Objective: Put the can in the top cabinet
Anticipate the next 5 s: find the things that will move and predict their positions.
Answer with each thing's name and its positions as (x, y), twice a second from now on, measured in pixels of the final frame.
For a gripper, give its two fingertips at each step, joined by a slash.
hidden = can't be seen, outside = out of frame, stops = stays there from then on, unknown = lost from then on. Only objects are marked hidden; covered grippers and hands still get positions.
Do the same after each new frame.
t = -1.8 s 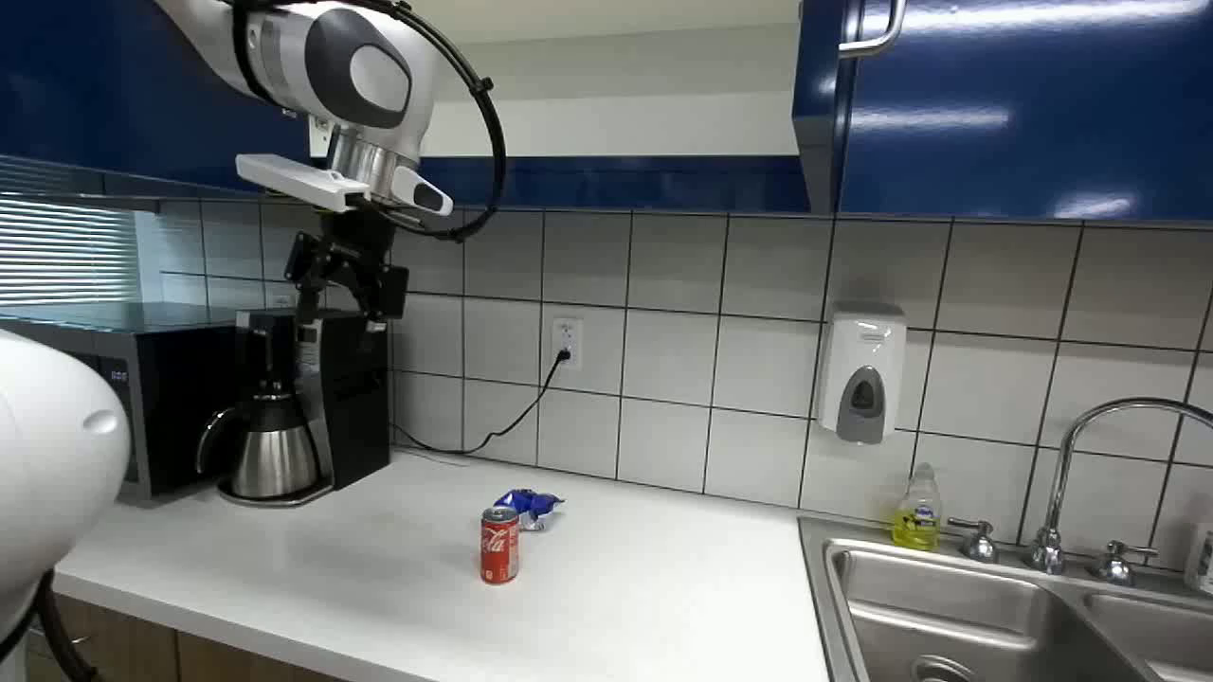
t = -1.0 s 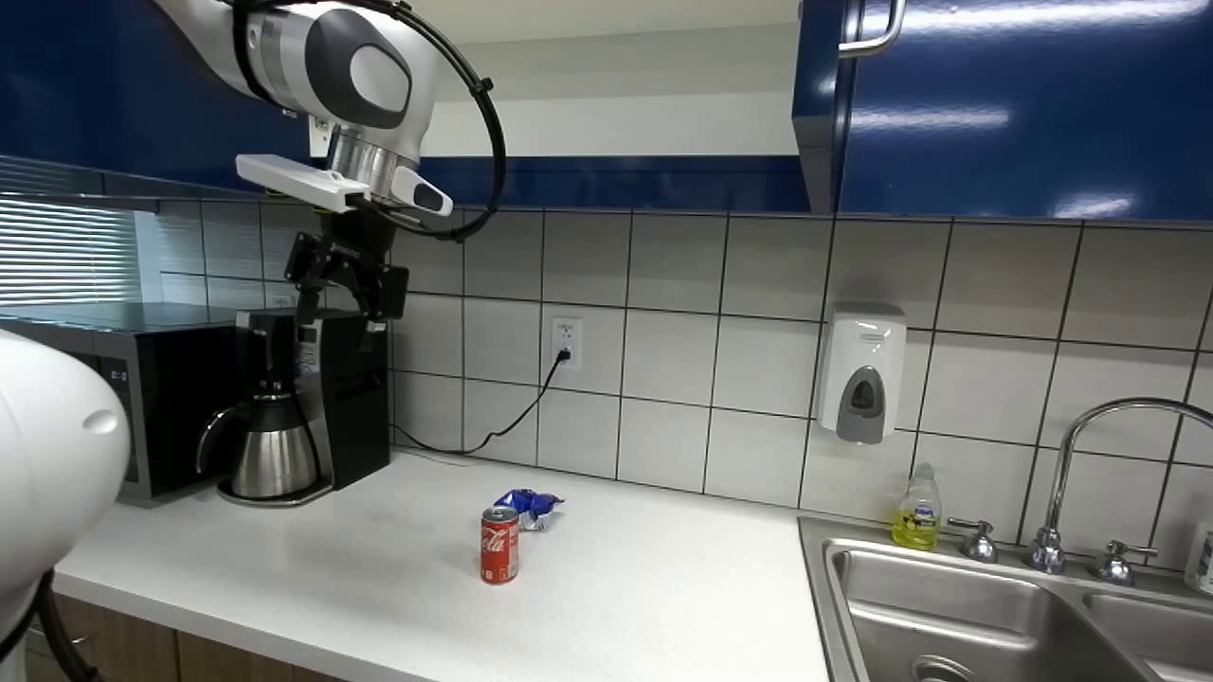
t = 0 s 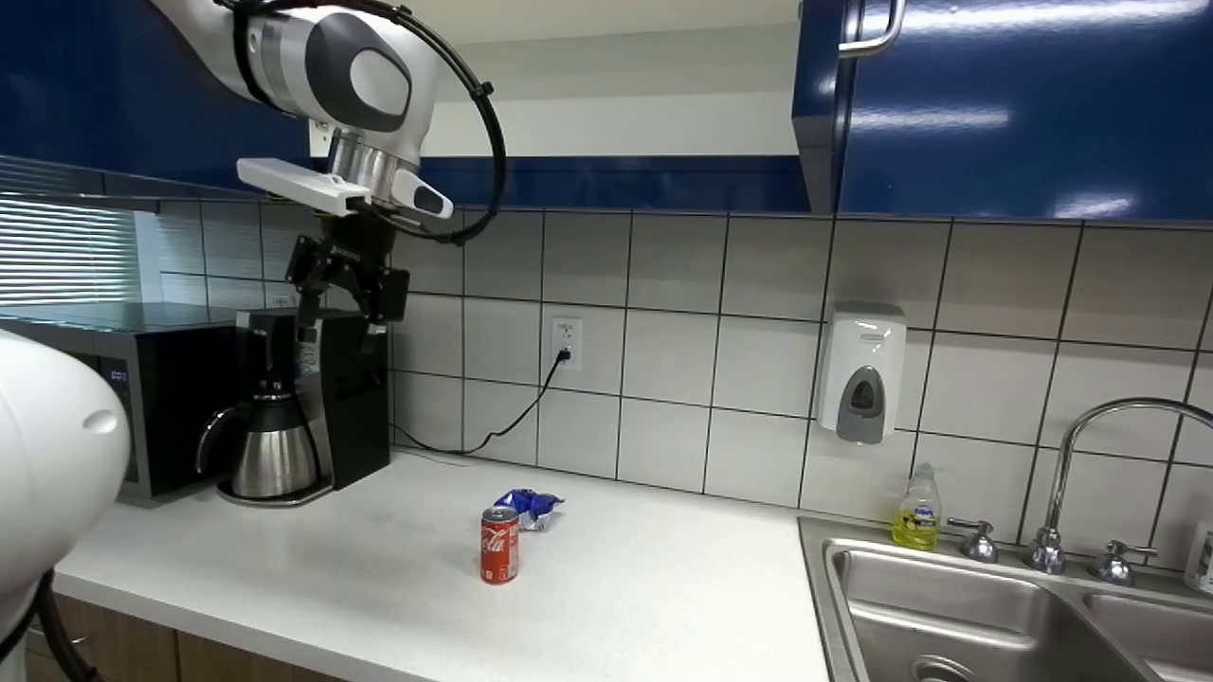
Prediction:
red soda can: (498, 546) (498, 546) (498, 546) (498, 546) (498, 546) (498, 546) (498, 546) (499, 545) (499, 543) (489, 536) (466, 483)
gripper: (366, 352)/(308, 329) (385, 407)/(331, 385) (426, 480)/(373, 462) (470, 523)/(418, 507) (496, 548)/(444, 536) (510, 550)/(460, 538) (524, 546)/(475, 536) (520, 547)/(477, 539) (515, 544)/(484, 539) (504, 539)/(473, 533) (482, 496)/(451, 491)

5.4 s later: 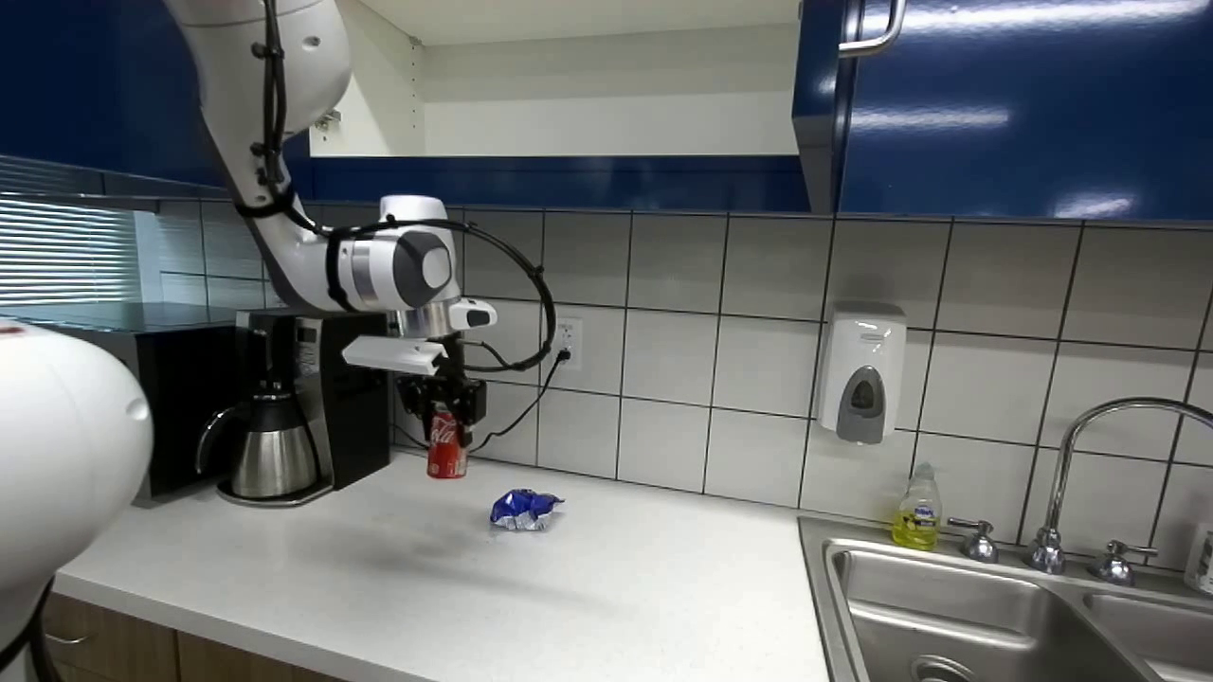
red soda can: (447, 439) (403, 347) (390, 254) (399, 195) (413, 149) (428, 106) (447, 109) (461, 119) (470, 123) stops
gripper: (466, 443)/(433, 439) (421, 349)/(386, 345) (408, 251)/(373, 248) (406, 167)/(372, 164) (417, 113)/(385, 110) (445, 110)/(417, 110) (461, 111)/(435, 111) (476, 123)/(451, 123) (487, 117)/(454, 118) (486, 104)/(448, 104) (470, 105)/(431, 102)

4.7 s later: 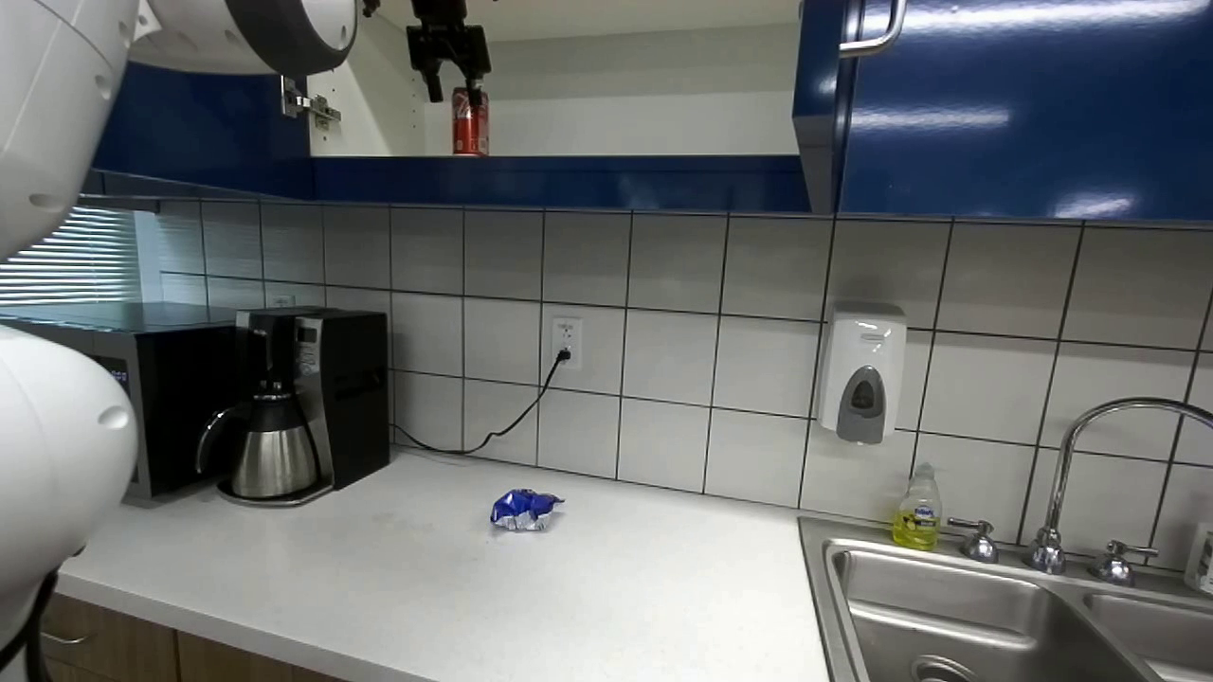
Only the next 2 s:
gripper: (477, 106)/(439, 103) (464, 98)/(424, 96) (437, 65)/(393, 62) (412, 92)/(365, 86) (396, 164)/(345, 154)

